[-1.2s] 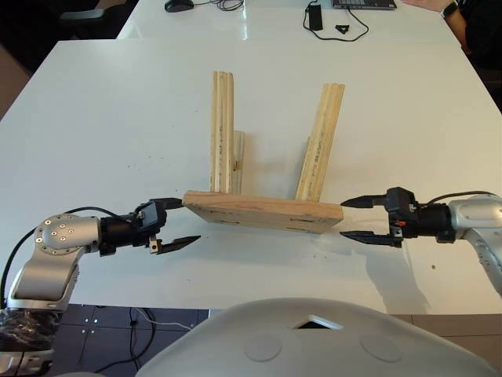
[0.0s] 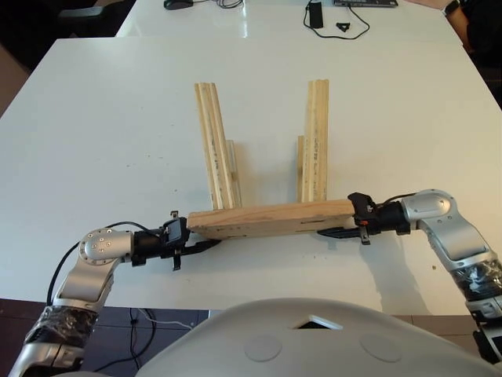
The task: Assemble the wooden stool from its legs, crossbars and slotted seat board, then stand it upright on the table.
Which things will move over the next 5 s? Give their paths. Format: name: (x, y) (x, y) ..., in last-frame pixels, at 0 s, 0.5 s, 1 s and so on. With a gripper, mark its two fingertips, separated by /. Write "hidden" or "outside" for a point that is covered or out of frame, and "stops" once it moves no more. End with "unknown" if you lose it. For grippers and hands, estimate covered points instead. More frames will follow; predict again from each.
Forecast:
wooden stool: (268, 176) (287, 179) (287, 135) (268, 67) (274, 64) stops
left gripper: (212, 224)/(222, 240) (219, 241)/(224, 256) (206, 187)/(210, 192) (183, 86)/(184, 71) (205, 70)/(207, 53) (196, 75)/(202, 54) (175, 116)/(193, 108) (159, 155)/(189, 160) (167, 155)/(196, 157) (172, 154)/(194, 155) (175, 151)/(197, 151)
right gripper: (322, 216)/(317, 232) (358, 228)/(353, 244) (364, 188)/(362, 193) (336, 93)/(339, 71) (335, 61)/(338, 36) (360, 38)/(363, 7) (385, 84)/(374, 67) (402, 137)/(378, 137) (394, 145)/(371, 145) (392, 139)/(369, 139) (394, 124)/(370, 126)

